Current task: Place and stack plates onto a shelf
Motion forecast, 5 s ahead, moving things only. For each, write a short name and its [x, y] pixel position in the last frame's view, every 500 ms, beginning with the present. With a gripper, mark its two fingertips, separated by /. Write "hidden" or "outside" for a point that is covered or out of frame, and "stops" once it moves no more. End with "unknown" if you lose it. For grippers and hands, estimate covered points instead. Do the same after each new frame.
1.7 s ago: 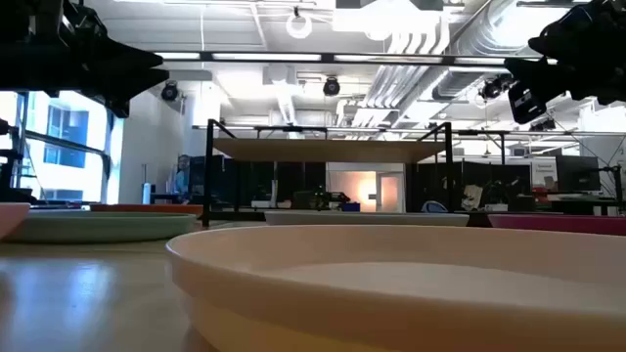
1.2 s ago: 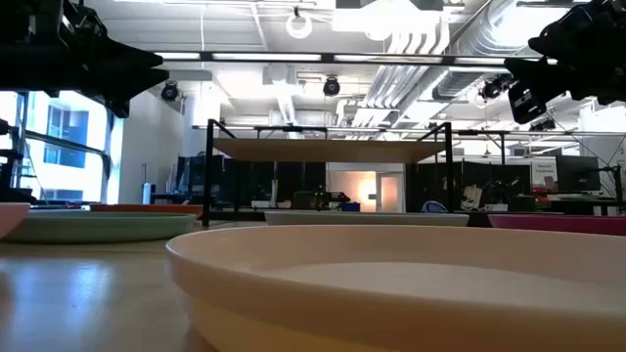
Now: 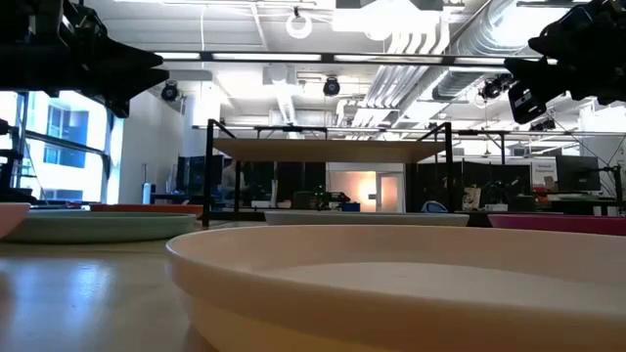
robot's left gripper: [169, 74]/[163, 62] [169, 74]/[163, 62] [169, 74]/[164, 62] [170, 61]/[166, 46] outside outside outside [160, 11]/outside [162, 62]/[166, 54] [147, 124]/[150, 121] [118, 164]/[119, 164]
robot's right gripper: [529, 46]/[509, 63] [529, 46]/[509, 63] [529, 46]/[509, 63] [529, 46]/[509, 63] [506, 39]/[492, 56] outside outside outside outside [437, 19]/[438, 32] [436, 20]/[437, 34]

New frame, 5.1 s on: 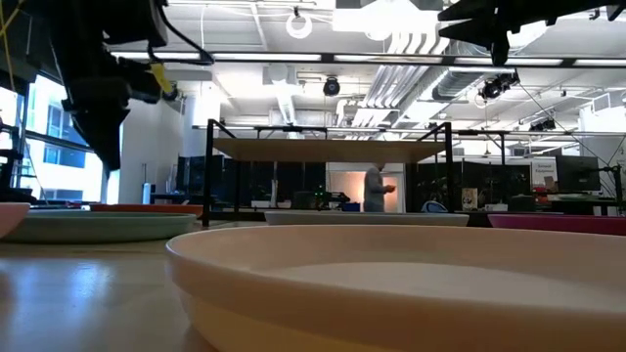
light green plate: [98, 226] [98, 226] [98, 226] [99, 221] [102, 215] [106, 221] [120, 219] [141, 173] [210, 83] [242, 76] [262, 92]
robot's left gripper: [116, 172]/[117, 171] [105, 191]/[107, 191] [104, 201]/[106, 203] [99, 216]/[102, 221] [102, 225]/[104, 229] [101, 227]/[101, 228] [120, 206]/[120, 206] [132, 179]/[132, 179] [188, 108]/[188, 108] [220, 68]/[220, 68] [241, 67]/[241, 67]

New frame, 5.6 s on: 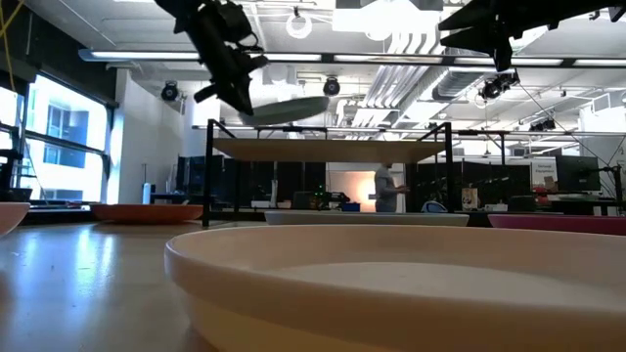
light green plate: [285, 110] [282, 127] [279, 130] [277, 134] [277, 134] [277, 134] [277, 134] [276, 134] [275, 134] [270, 134] [267, 134]
robot's left gripper: [251, 118]/[251, 118] [247, 130]/[247, 130] [244, 132]/[244, 132] [241, 133]/[245, 132] [257, 106]/[260, 103] [263, 58]/[265, 55] [270, 36]/[272, 32] [266, 37]/[268, 33] stops
robot's right gripper: [437, 30]/[439, 43] [438, 35]/[440, 48] [438, 35]/[440, 48] [438, 35]/[440, 47] [440, 50]/[444, 60] [469, 110]/[473, 115] [475, 112]/[478, 115] [496, 171]/[496, 171] [496, 196]/[496, 195] [500, 218]/[499, 217] [497, 219]/[496, 218]

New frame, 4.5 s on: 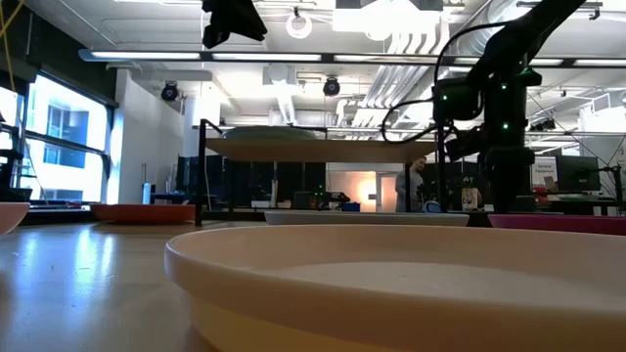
robot's right gripper: [500, 218]/[499, 217] [497, 219]/[496, 218] [499, 218]/[499, 218] [507, 199]/[507, 199] [497, 177]/[497, 177] [516, 172]/[516, 172] [525, 174]/[522, 175] [513, 200]/[507, 200] [498, 218]/[492, 216] [516, 212]/[509, 210] [547, 226]/[539, 225]

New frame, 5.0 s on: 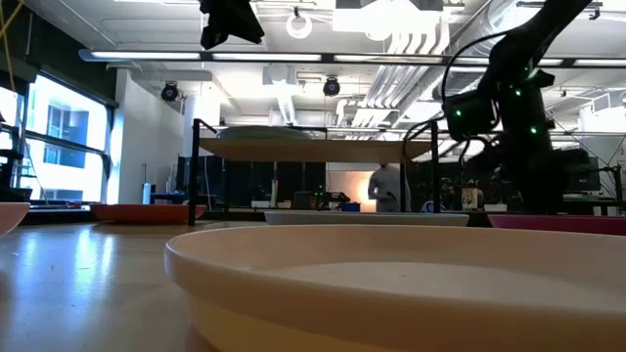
black plate: [507, 219] [507, 219] [507, 219] [507, 219] [506, 211] [504, 190] [498, 161] [459, 108] [419, 92] [384, 104] [361, 120]
robot's left gripper: [260, 43]/[262, 38] [260, 43]/[262, 38] [261, 43]/[263, 39] [261, 43]/[263, 39] [261, 43]/[263, 39] [261, 43]/[263, 39] [261, 43]/[263, 39] [261, 43]/[263, 39] [260, 44]/[262, 40] [241, 55]/[243, 51] [240, 56]/[242, 52]
robot's right gripper: [547, 226]/[539, 225] [546, 222]/[538, 220] [518, 219]/[512, 217] [522, 226]/[519, 224] [523, 218]/[523, 218] [512, 180]/[512, 180] [495, 145]/[495, 145] [458, 89]/[458, 89] [408, 55]/[408, 55] [383, 82]/[383, 82] [381, 112]/[381, 112]

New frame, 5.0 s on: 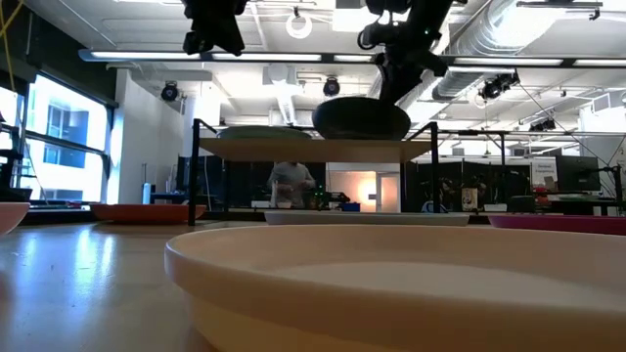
black plate: [361, 120] [365, 126] [362, 134] stops
light gray plate: [367, 224] [367, 224] [367, 224] [367, 224] [367, 224] [367, 224] [364, 224] [358, 224] [351, 221] [347, 192] [329, 118]
beige plate: [425, 291] [425, 291] [425, 291] [425, 291] [425, 291] [425, 291] [425, 291] [425, 291] [425, 291] [411, 297] [411, 297]
robot's left gripper: [240, 56]/[242, 52] [240, 56]/[242, 52] [240, 56]/[242, 52] [245, 63]/[247, 59] [270, 87]/[273, 82] [268, 127]/[271, 121] [278, 191]/[283, 186] [285, 221]/[290, 217] [282, 233]/[286, 230] [293, 204]/[294, 204] [299, 108]/[299, 108]
robot's right gripper: [381, 112]/[381, 112] [387, 120]/[387, 120] [391, 122]/[389, 120] [400, 102]/[397, 101] [416, 82]/[414, 83] [414, 74]/[412, 76] stops

